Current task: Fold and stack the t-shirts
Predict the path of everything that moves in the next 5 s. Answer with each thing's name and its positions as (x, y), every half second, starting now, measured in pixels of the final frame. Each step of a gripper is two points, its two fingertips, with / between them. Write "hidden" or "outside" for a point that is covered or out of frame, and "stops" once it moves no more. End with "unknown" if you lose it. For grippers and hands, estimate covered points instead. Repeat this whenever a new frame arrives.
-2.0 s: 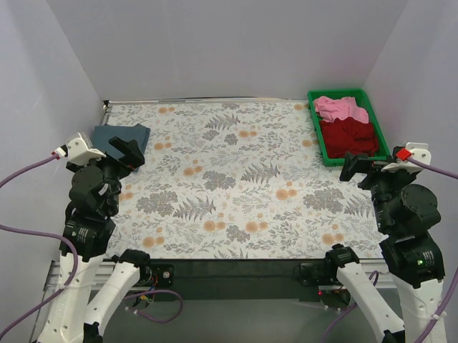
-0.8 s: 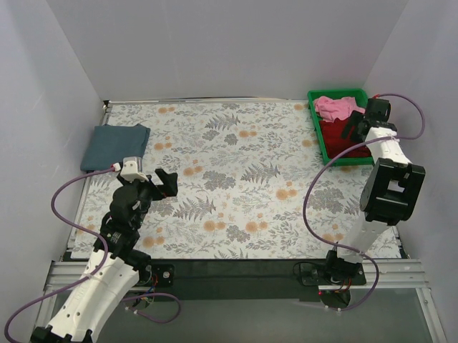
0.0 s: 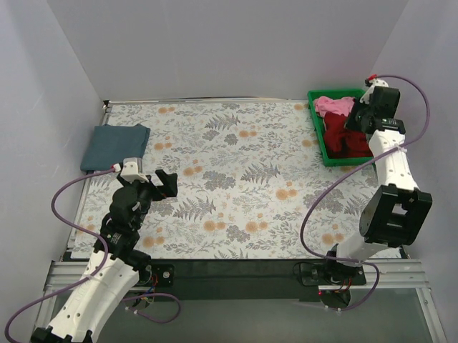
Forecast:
red t-shirt: (347, 136) (266, 111) (249, 141) (231, 170) (213, 200) (212, 197) (213, 192) (219, 185) (222, 182) stops
robot's left gripper: (150, 175)/(177, 173) (149, 175)/(176, 173) (149, 175)/(176, 173) (156, 188)/(181, 181) (155, 195)/(179, 185) (154, 196)/(178, 186) (155, 199)/(178, 187) (160, 205)/(181, 192) (172, 179)/(191, 167) (153, 184)/(168, 172) (156, 178)/(165, 173)
robot's right gripper: (344, 121)/(346, 122) (260, 64)/(261, 63) (267, 154)/(270, 154) (265, 188)/(277, 183) (244, 236)/(251, 225) (245, 231)/(247, 228) (273, 184)/(274, 184) (290, 178)/(291, 178) (304, 172)/(305, 172) (300, 184)/(301, 184) (299, 185)/(300, 185)

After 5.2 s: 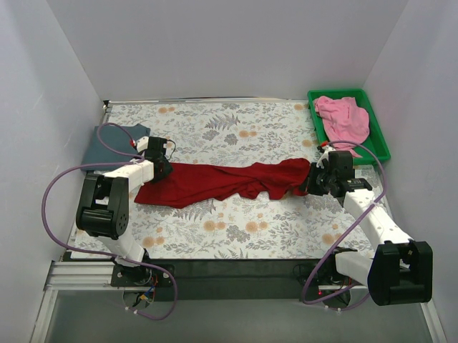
red t-shirt: (222, 182) (222, 182) (222, 178) (220, 161) (219, 144) (226, 111) (238, 164) (236, 178) (235, 189) (234, 184) (234, 183)
robot's left gripper: (157, 178)/(166, 172) (160, 177)/(162, 175) (153, 152)/(155, 150) (138, 101)/(140, 100) (126, 84)/(128, 83) (63, 49)/(66, 47) (14, 80)/(17, 79) (126, 77)/(128, 76) (153, 133)/(155, 132) (153, 127)/(155, 127) (152, 123)/(153, 123)
robot's right gripper: (299, 187)/(300, 187) (299, 187)/(300, 187) (303, 175)/(304, 175) (324, 110)/(326, 110) (336, 90)/(338, 90) (390, 57)/(393, 56) outside (352, 61)/(354, 60) (299, 110)/(300, 109) (294, 110)/(295, 110) (301, 109)/(302, 109)

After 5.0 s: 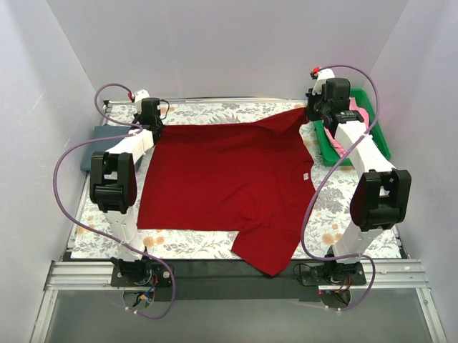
red t-shirt: (234, 183) (234, 188) (233, 193) stops
robot's left gripper: (151, 126)/(153, 125) (151, 135)/(153, 134) (148, 137)/(150, 135) (151, 172)/(155, 170) (141, 155)/(154, 144) (147, 157)/(158, 150) (149, 155)/(158, 149) (152, 152)/(154, 151) (150, 145)/(153, 144) (142, 147)/(158, 137) (151, 171)/(161, 158)
robot's right gripper: (306, 110)/(308, 110) (306, 134)/(307, 134) (303, 145)/(304, 145) (295, 175)/(302, 176) (296, 141)/(308, 143) (296, 146)/(307, 148) (297, 149)/(302, 150) (300, 150)/(301, 150) (306, 152)/(307, 152) stops

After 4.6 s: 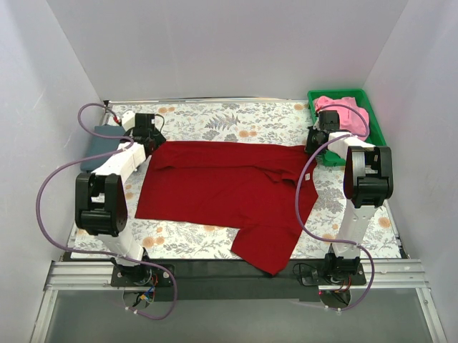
robot's left gripper: (143, 153)/(156, 141) (153, 171)/(161, 160) (156, 170)/(158, 166) (150, 161)/(151, 160) (149, 143)/(151, 142) (149, 165)/(151, 164) stops
robot's right gripper: (305, 151)/(308, 152) (305, 151)/(307, 152) (305, 151)/(307, 152) (306, 151)/(307, 152) (307, 152)/(308, 152) (306, 153)/(311, 153) (286, 153)/(294, 152) (270, 178)/(275, 175) (272, 182)/(274, 181) (266, 178)/(267, 178) (253, 187)/(261, 184)

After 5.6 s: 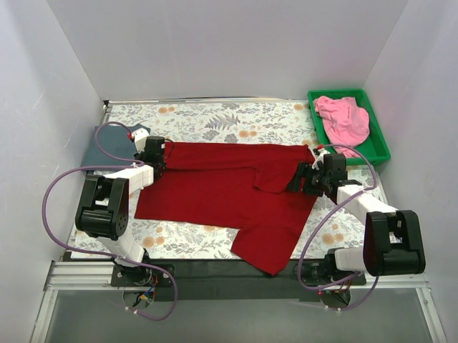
robot's left gripper: (150, 163)/(152, 162) (150, 163)/(152, 162) (150, 163)/(152, 162) (150, 162)/(152, 161) (149, 162)/(151, 161) (139, 169)/(151, 161) (151, 134)/(162, 127) (152, 145)/(160, 139) (151, 147)/(163, 138) (156, 153)/(172, 144) (159, 158)/(174, 149)
robot's right gripper: (287, 186)/(301, 189) (282, 182)/(295, 185) (281, 183)/(287, 184) (293, 191)/(298, 192) (292, 185)/(296, 187) (301, 177)/(306, 179) (299, 140)/(304, 141) (302, 148)/(307, 150) (302, 147)/(309, 149) (290, 156)/(299, 157) (288, 149)/(298, 150)

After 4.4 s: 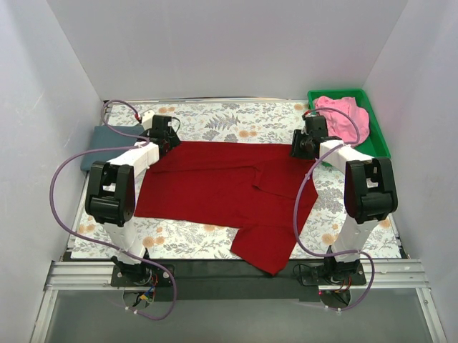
red t-shirt: (234, 192) (235, 186) (235, 178) (235, 176) (235, 176) (235, 176) (235, 177) (234, 177) (234, 180) (234, 182) (238, 171)
robot's left gripper: (156, 151)/(172, 142) (158, 159)/(173, 150) (156, 150)/(172, 139) (137, 183)/(154, 169) (141, 200)/(153, 187) (140, 202)/(151, 190) (137, 210)/(148, 198) (141, 203)/(145, 199) (142, 201)/(144, 199) (140, 207)/(141, 205) (140, 191)/(142, 190)
robot's right gripper: (290, 155)/(298, 156) (288, 151)/(298, 152) (289, 136)/(302, 136) (292, 171)/(307, 172) (295, 199)/(310, 200) (296, 203)/(310, 204) (296, 206)/(310, 207) (297, 214)/(310, 215) (294, 210)/(301, 211) (301, 215)/(302, 215) (304, 188)/(305, 188)

